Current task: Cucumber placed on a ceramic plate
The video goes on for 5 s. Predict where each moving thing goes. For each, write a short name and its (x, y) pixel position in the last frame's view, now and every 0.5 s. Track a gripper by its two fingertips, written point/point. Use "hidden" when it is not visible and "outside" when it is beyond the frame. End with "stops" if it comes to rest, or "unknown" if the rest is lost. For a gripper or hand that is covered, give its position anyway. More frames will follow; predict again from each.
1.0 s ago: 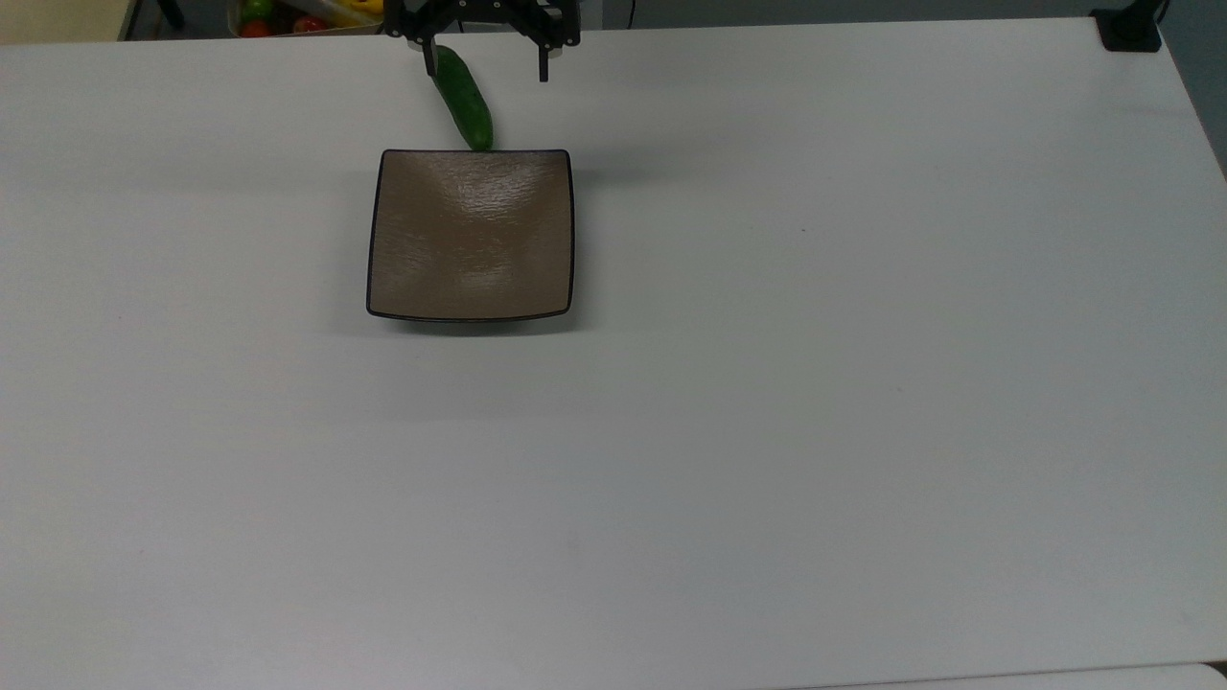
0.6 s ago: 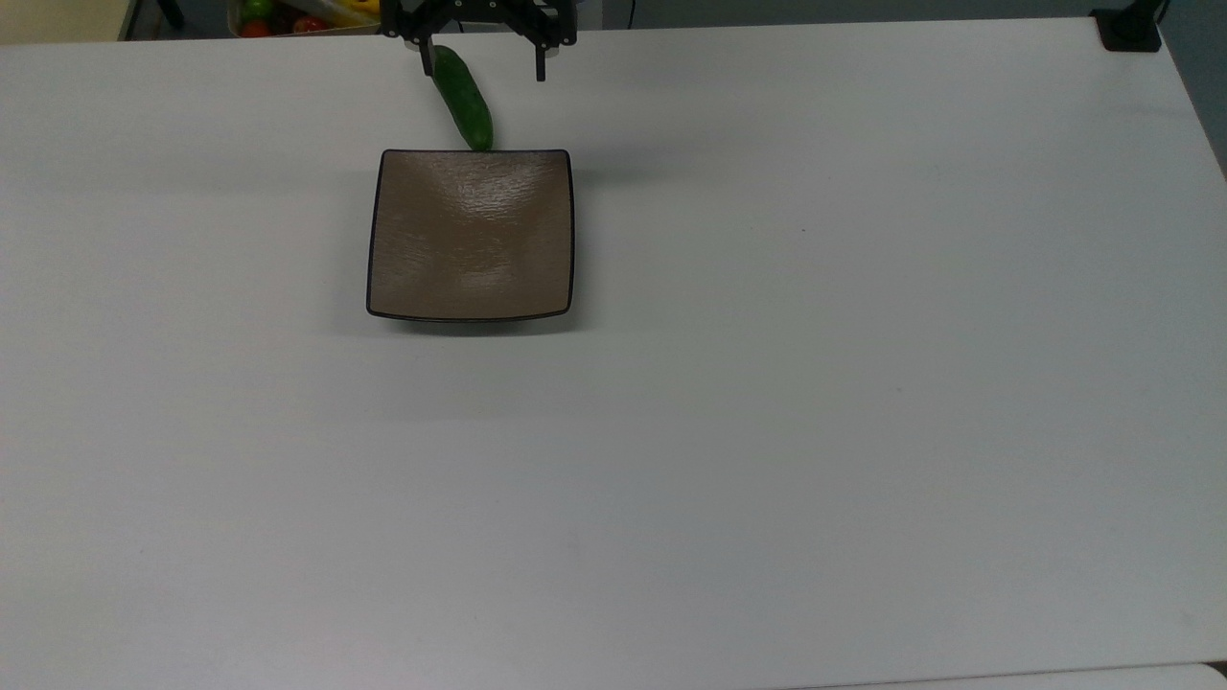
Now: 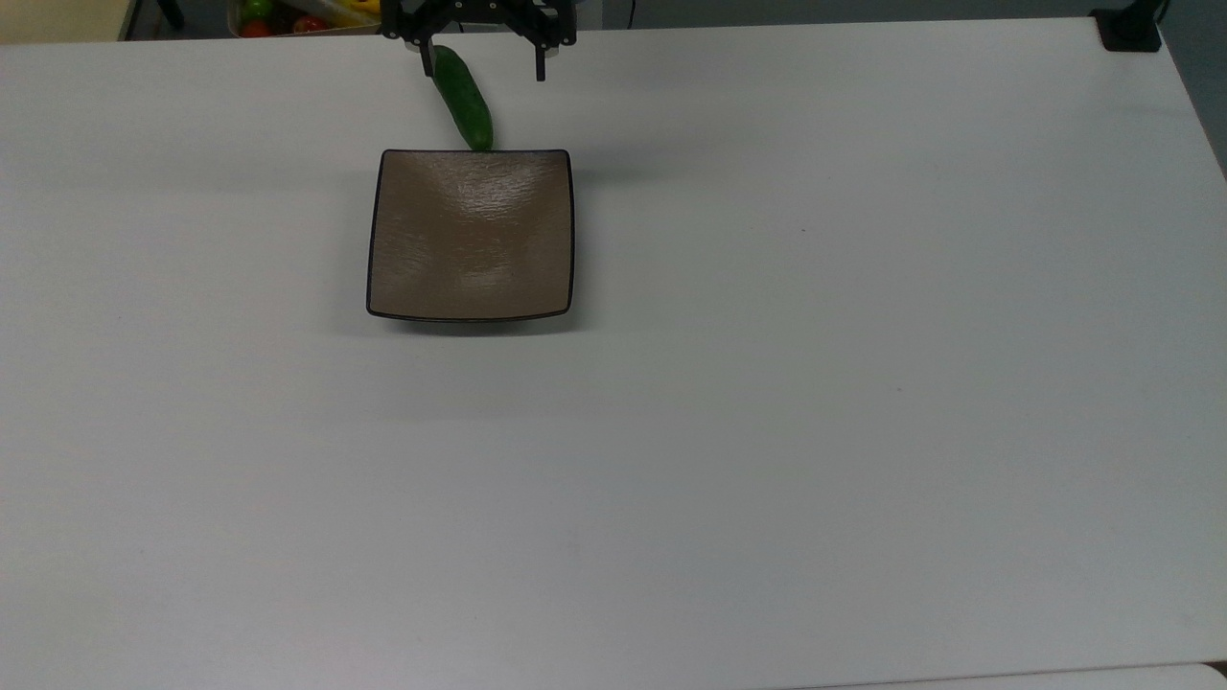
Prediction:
green cucumber: (460, 98) (460, 98) (460, 98) (460, 98) (460, 98) (461, 98) (463, 99) (479, 77) (480, 78) (479, 153) (487, 223)
gripper: (436, 66)/(535, 72) (434, 68)/(529, 74) (409, 57)/(499, 55) (418, 75)/(496, 60) (423, 88)/(495, 71) (427, 103)/(487, 86) (443, 104)/(475, 95) (466, 70)/(499, 59) (459, 83)/(496, 73) (463, 163)/(500, 156) (438, 189)/(520, 179)

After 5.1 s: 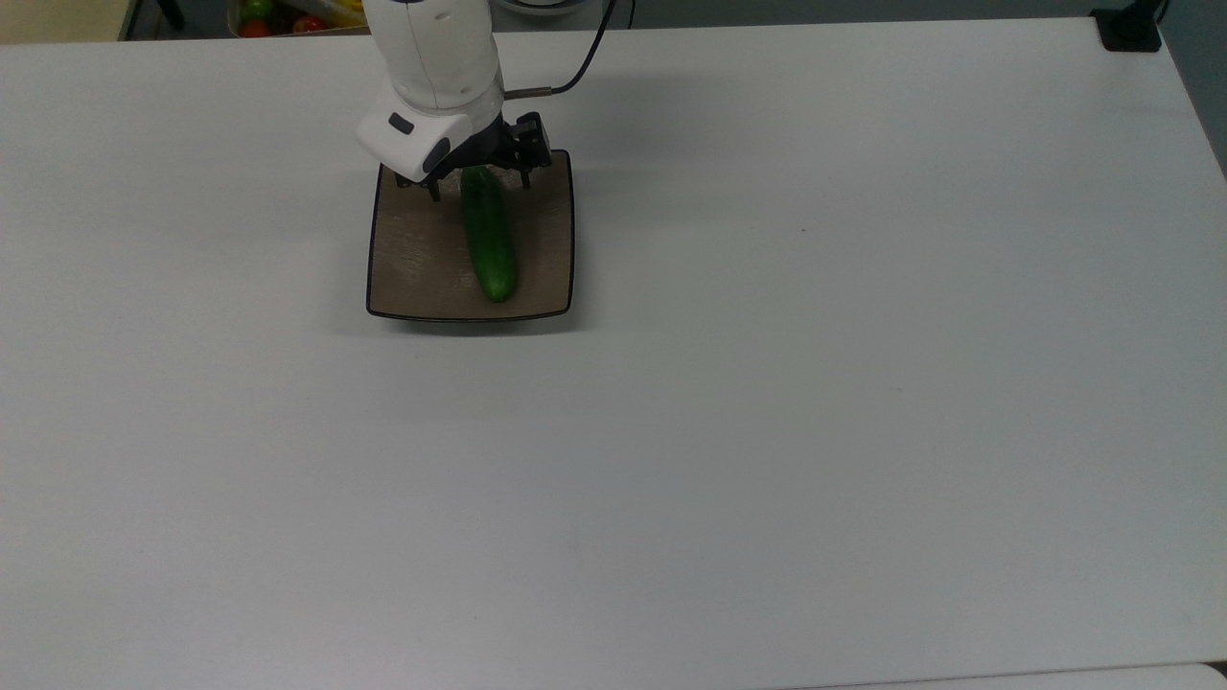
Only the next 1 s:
gripper: (438, 189)/(519, 179) (403, 169)/(495, 175) (378, 82)/(477, 94)

